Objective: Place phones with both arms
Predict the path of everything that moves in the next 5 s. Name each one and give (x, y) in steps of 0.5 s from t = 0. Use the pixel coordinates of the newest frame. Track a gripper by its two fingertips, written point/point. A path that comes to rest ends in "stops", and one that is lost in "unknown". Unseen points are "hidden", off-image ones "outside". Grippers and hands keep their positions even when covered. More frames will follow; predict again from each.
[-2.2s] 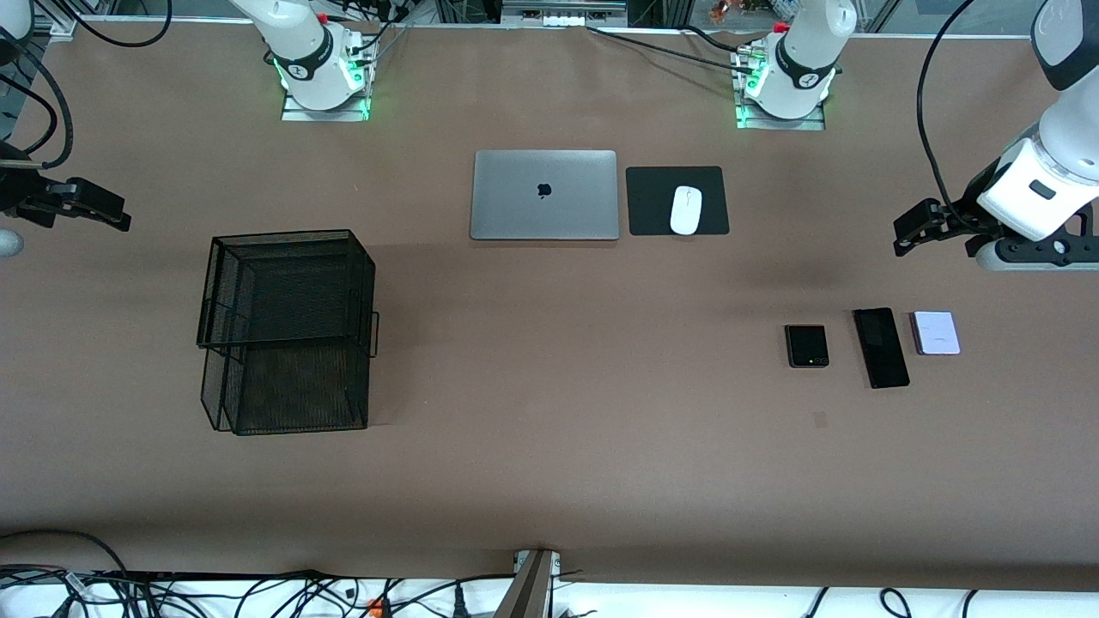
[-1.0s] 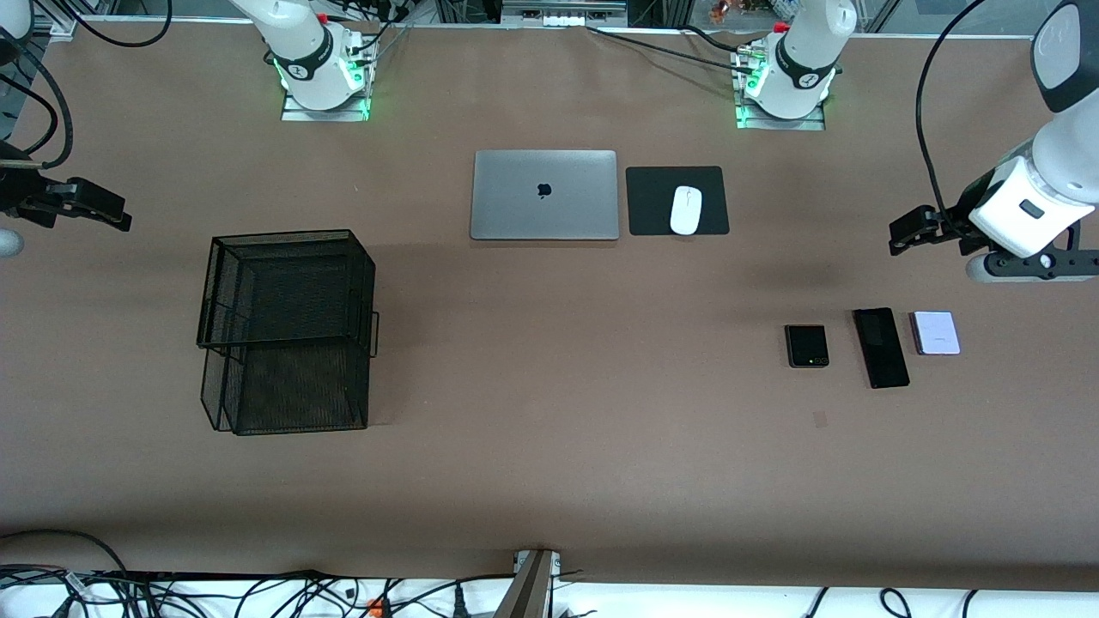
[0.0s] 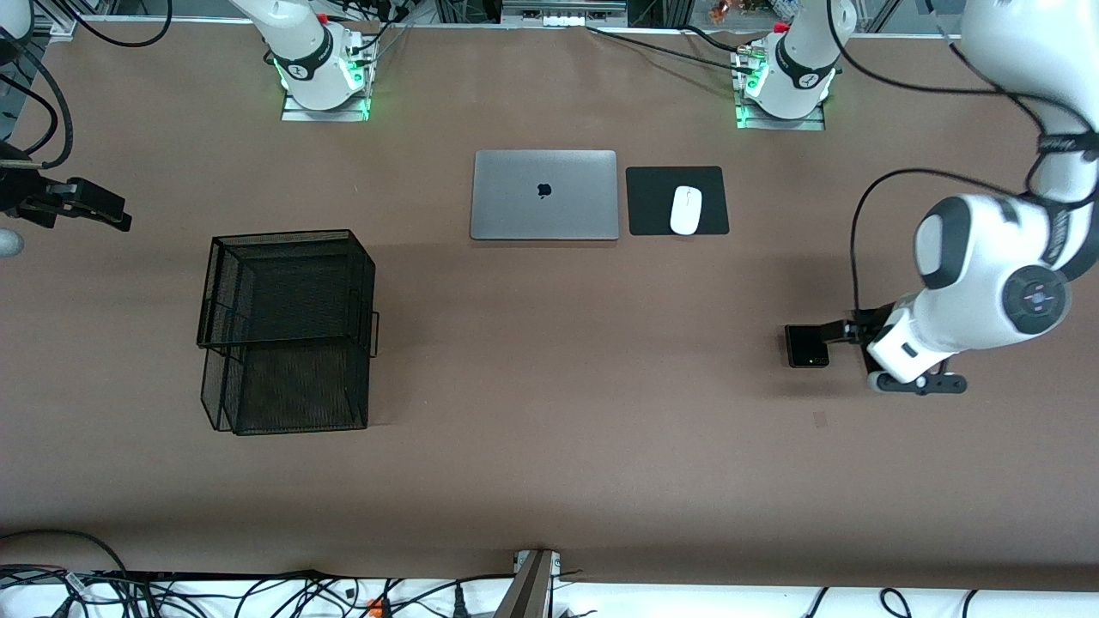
small square black phone: (807, 345) (807, 345) (807, 345) (810, 350) (814, 357) hidden (539, 314) stops
robot's left gripper: (826, 338)/(877, 340) (794, 343)/(840, 344) (782, 340)/(825, 341) (787, 348)/(823, 349) (766, 343)/(809, 350) (569, 300)/(609, 303) (519, 310)/(556, 311) (511, 313)/(555, 315) (642, 340)/(695, 333) (832, 368)/(887, 361) (868, 380)/(917, 379)
robot's right gripper: (56, 222)/(126, 226) (56, 222)/(126, 226) (56, 222)/(126, 226) (57, 222)/(126, 226) (57, 222)/(126, 226) (58, 222)/(127, 226) (57, 224)/(126, 227) (60, 225)/(129, 228) (132, 249)/(199, 250) (380, 266)/(437, 272) (518, 262)/(567, 268)

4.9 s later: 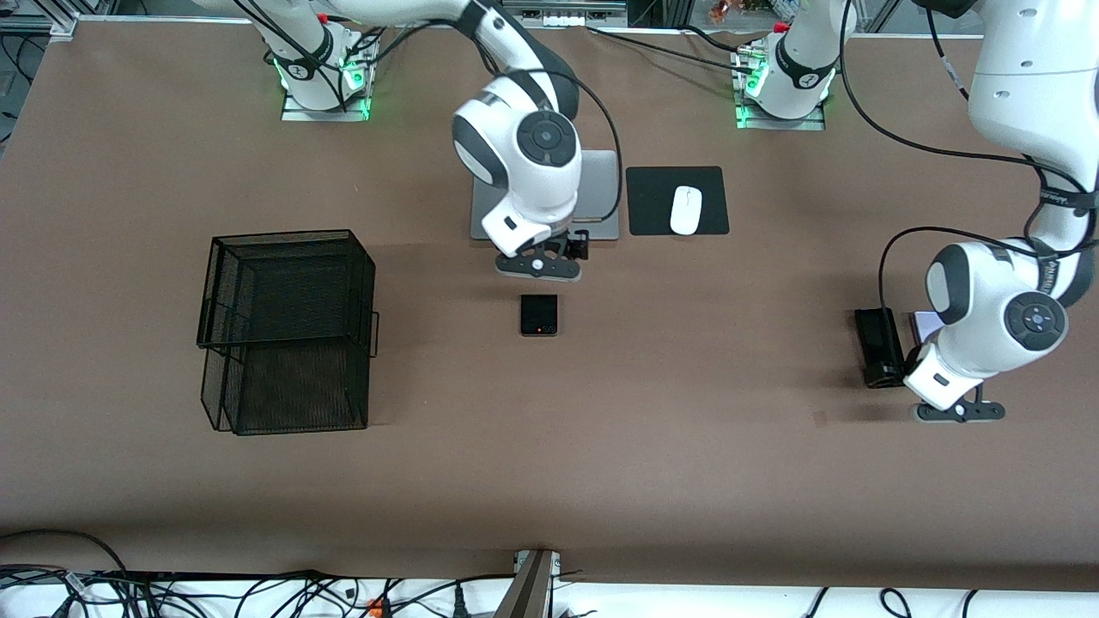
small square black phone: (539, 314) (539, 314) (539, 314) (537, 314) (491, 307) (354, 295) (239, 298) (246, 300) stops
long black phone: (881, 347) (881, 347) (881, 347) (884, 349) (879, 349) (789, 335) (612, 310) (519, 300) stops
robot's left gripper: (871, 383)/(920, 382) (862, 364)/(908, 362) (862, 355)/(904, 352) (862, 355)/(898, 353) (876, 358)/(917, 358) (769, 337)/(813, 343) (564, 315)/(603, 320) (498, 302)/(533, 307) (491, 313)/(535, 318) (602, 341)/(654, 336) (813, 373)/(870, 367)
robot's right gripper: (515, 258)/(565, 263) (513, 293)/(558, 299) (518, 303)/(561, 307) (523, 307)/(558, 310) (491, 291)/(532, 297) (317, 288)/(365, 291) (203, 289)/(247, 287) (228, 293)/(268, 290) (202, 296)/(253, 294) (162, 283)/(220, 280) (306, 269)/(364, 276)

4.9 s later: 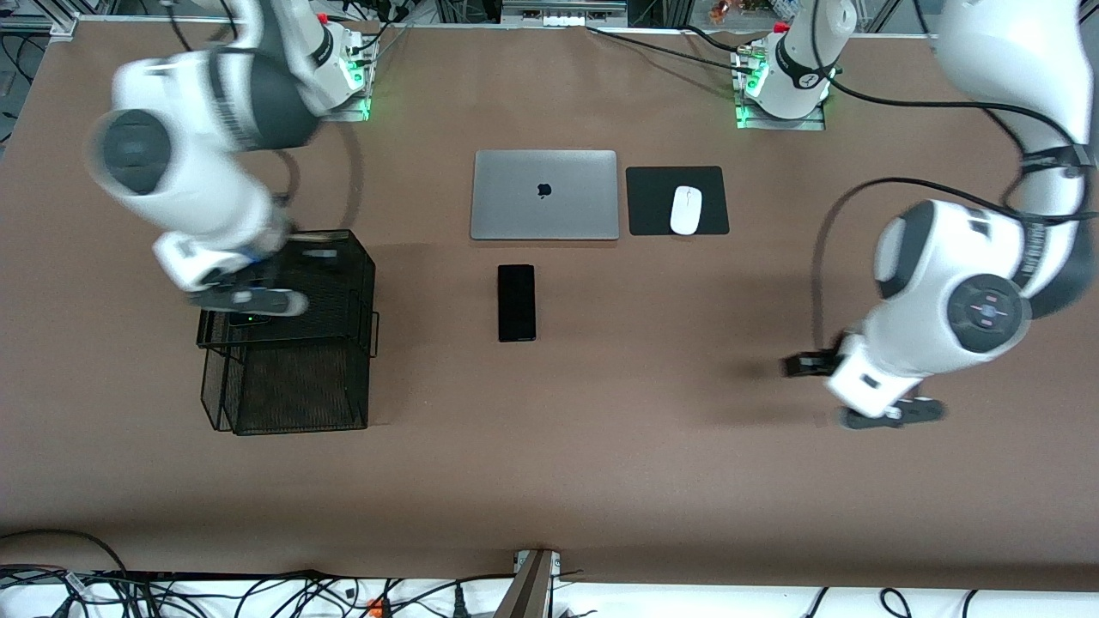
long black phone: (517, 302) (517, 302) (517, 302) (517, 302) (484, 299) (450, 296) (402, 291) (304, 280) (315, 282) stops
lilac folded phone: hidden (934, 333) (934, 333) (934, 333) (909, 334) (883, 335) (826, 334) (646, 319) (548, 316) (522, 314) (522, 314)
robot's left gripper: (788, 370)/(844, 364) (914, 372)/(970, 369) (928, 354)/(975, 353) (914, 340)/(958, 340) (910, 335)/(951, 335) (902, 340)/(941, 343) (803, 332)/(850, 341) (624, 318)/(666, 325) (511, 306)/(549, 309) (502, 308)/(539, 310) (515, 318)/(560, 318)
robot's right gripper: (280, 271)/(338, 277) (458, 272)/(510, 280) (486, 300)/(533, 305) (494, 306)/(537, 310) (498, 310)/(533, 312) (473, 305)/(514, 309) (365, 299)/(411, 302) (283, 287)/(327, 288) (297, 291)/(335, 290) (284, 293)/(332, 290) (232, 281)/(286, 279)

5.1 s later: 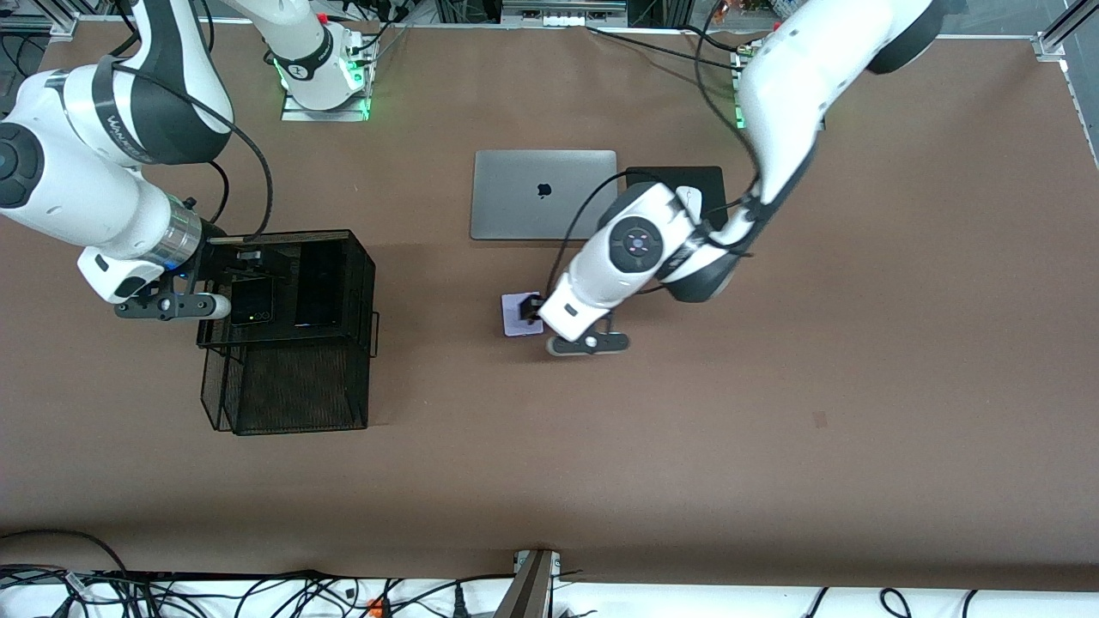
lilac folded phone: (522, 314) (522, 314) (522, 314) (522, 314) (522, 314) hidden hidden hidden (326, 329) (292, 363) (276, 388)
robot's left gripper: (530, 319)/(576, 317) (684, 308)/(741, 307) (846, 296)/(911, 306) (921, 263)/(994, 267) (917, 235)/(986, 237) stops
robot's right gripper: (231, 280)/(286, 279) (326, 284)/(380, 286) (473, 272)/(523, 275) (501, 301)/(547, 300) (503, 313)/(547, 310) (502, 317)/(545, 312) (504, 323)/(543, 319) (487, 307)/(531, 307) (301, 332)/(352, 336) (214, 376)/(260, 379) (258, 392)/(299, 395)

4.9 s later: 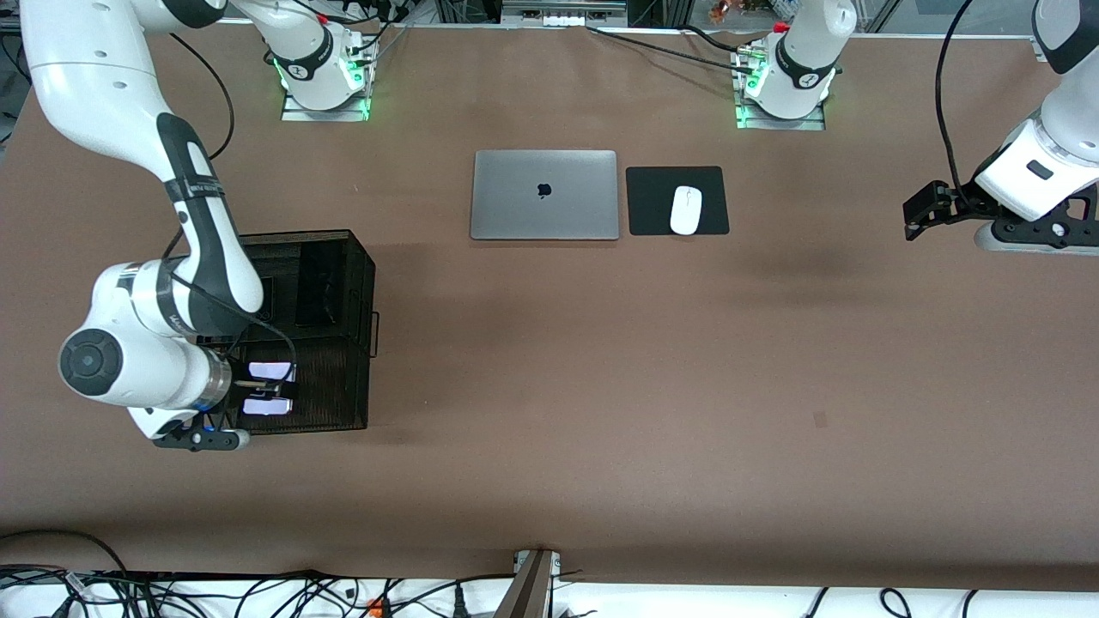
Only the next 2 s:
lilac folded phone: (268, 388) (286, 389) stops
robot's right gripper: (251, 392)/(292, 394) (255, 394)/(302, 397) (191, 365)/(248, 370) (101, 247)/(167, 257) (49, 206)/(118, 214)

